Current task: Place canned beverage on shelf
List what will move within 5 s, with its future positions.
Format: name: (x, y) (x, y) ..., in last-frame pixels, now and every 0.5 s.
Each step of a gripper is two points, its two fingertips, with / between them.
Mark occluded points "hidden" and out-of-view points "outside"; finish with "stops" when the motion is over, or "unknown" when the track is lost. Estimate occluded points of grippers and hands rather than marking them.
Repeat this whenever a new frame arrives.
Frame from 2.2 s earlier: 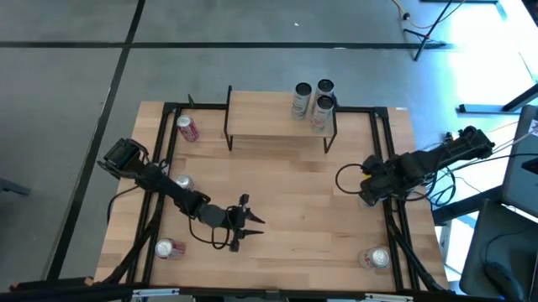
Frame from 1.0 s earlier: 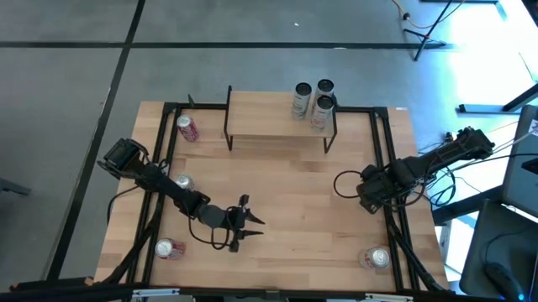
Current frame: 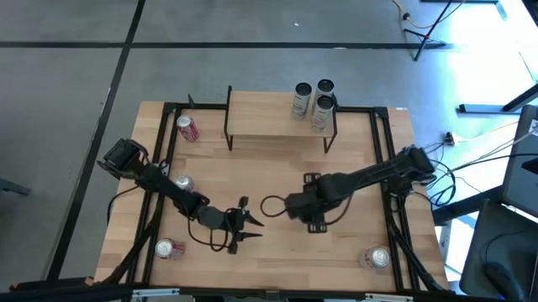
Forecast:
tall silver can with black lid: hidden hidden hidden (303, 212) (303, 212) (303, 212) (302, 198) (298, 163) (301, 124) (298, 117) (298, 117)
robot's right gripper: (310, 212)/(309, 198) (308, 220)/(305, 201) (316, 218)/(314, 196) (312, 208)/(314, 187) (304, 217)/(305, 195) (301, 221)/(301, 200) (298, 217)/(298, 204) (292, 175)/(294, 160) (295, 121)/(301, 109) (294, 115)/(299, 104) (293, 114)/(298, 103)

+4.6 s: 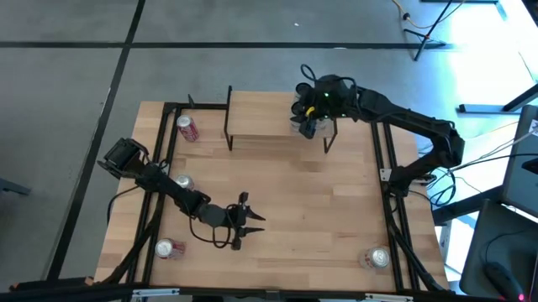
robot's left gripper: (266, 221)/(265, 230) (266, 221)/(265, 230) (266, 221)/(265, 230) (266, 221)/(265, 230) (270, 203)/(270, 216) (229, 154)/(236, 167) (192, 119)/(203, 128) (189, 118)/(200, 127) (186, 116)/(197, 125) (181, 114)/(197, 125) (176, 113)/(193, 121)
robot's right gripper: (293, 116)/(298, 105) (293, 115)/(298, 103) (293, 113)/(301, 95) (304, 138)/(309, 119) (297, 198)/(298, 178) (295, 196)/(297, 176) (298, 202)/(298, 182) stops

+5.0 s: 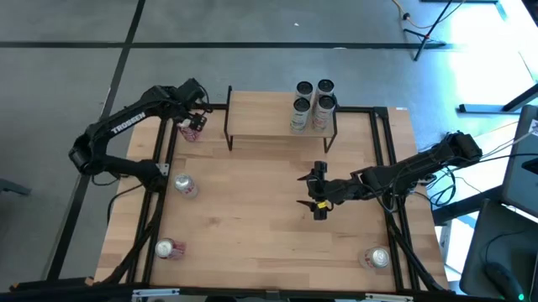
red soda can: (187, 128) (191, 131) (194, 133) (198, 135) (207, 149) (229, 160) (246, 144) (262, 121) (266, 108) (269, 111) (274, 110)
robot's left gripper: (176, 113)/(193, 121) (177, 118)/(193, 126) (181, 126)/(197, 133) (191, 129)/(202, 137) (201, 147)/(210, 157) (221, 155)/(228, 168) (243, 121)/(252, 135) (258, 102)/(267, 113) (258, 99)/(267, 109) (260, 103)/(269, 113) (265, 102)/(274, 113)

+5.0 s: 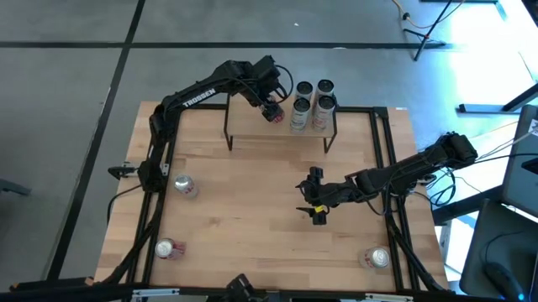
robot's left gripper: (265, 102)/(274, 113) (266, 101)/(275, 112) (266, 100)/(277, 112) (267, 97)/(278, 110) (247, 93)/(258, 109) (252, 97)/(262, 112) (253, 98)/(263, 114) (245, 126)/(254, 144) (208, 197)/(218, 212) (186, 223)/(199, 236) (159, 232)/(175, 243)
robot's right gripper: (297, 207)/(296, 188) (297, 207)/(296, 188) (297, 207)/(296, 188) (297, 207)/(296, 188) (297, 207)/(296, 188) (297, 207)/(296, 188) (297, 207)/(296, 188) (295, 207)/(294, 188) (292, 215)/(289, 196) (292, 231)/(288, 213) (290, 231)/(287, 212)

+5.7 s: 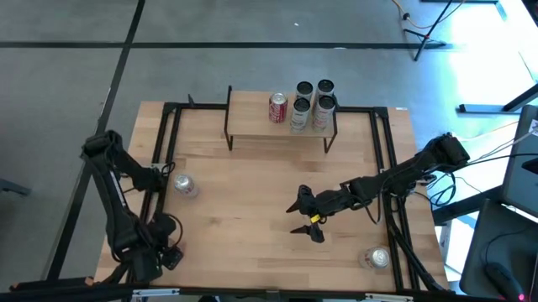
red soda can: hidden hidden (190, 244) (222, 230) (246, 216) (251, 203) (256, 190) (263, 173) (270, 135) (276, 121) (277, 119)
robot's left gripper: (158, 243)/(173, 255) (161, 244)/(175, 258) (183, 236)/(192, 249) (221, 215)/(225, 231) (240, 206)/(240, 222) (245, 198)/(245, 215) (251, 188)/(252, 205) (263, 163)/(264, 179) (274, 123)/(275, 139) (279, 112)/(280, 126) (278, 104)/(279, 118)
robot's right gripper: (290, 231)/(287, 212) (290, 231)/(287, 212) (290, 231)/(287, 212) (284, 234)/(281, 216) (265, 225)/(263, 212) (253, 213)/(253, 210) (255, 205)/(255, 204) (293, 197)/(293, 196) (301, 194)/(301, 193) (301, 187)/(301, 187) (301, 187)/(301, 187)

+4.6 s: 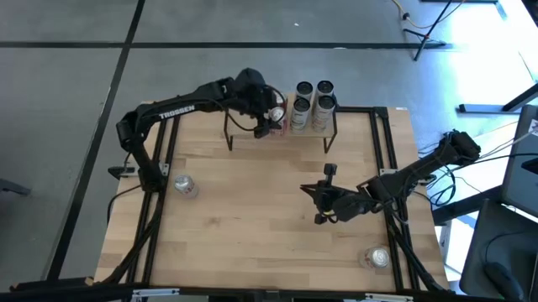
robot's left gripper: (279, 110)/(280, 124) (278, 104)/(280, 118) (280, 105)/(281, 120) (274, 97)/(277, 115) (246, 134)/(248, 152) (210, 154)/(217, 170) (198, 164)/(205, 181) (185, 167)/(194, 183) (181, 172)/(189, 188) (177, 176)/(186, 191) (179, 178)/(185, 190)

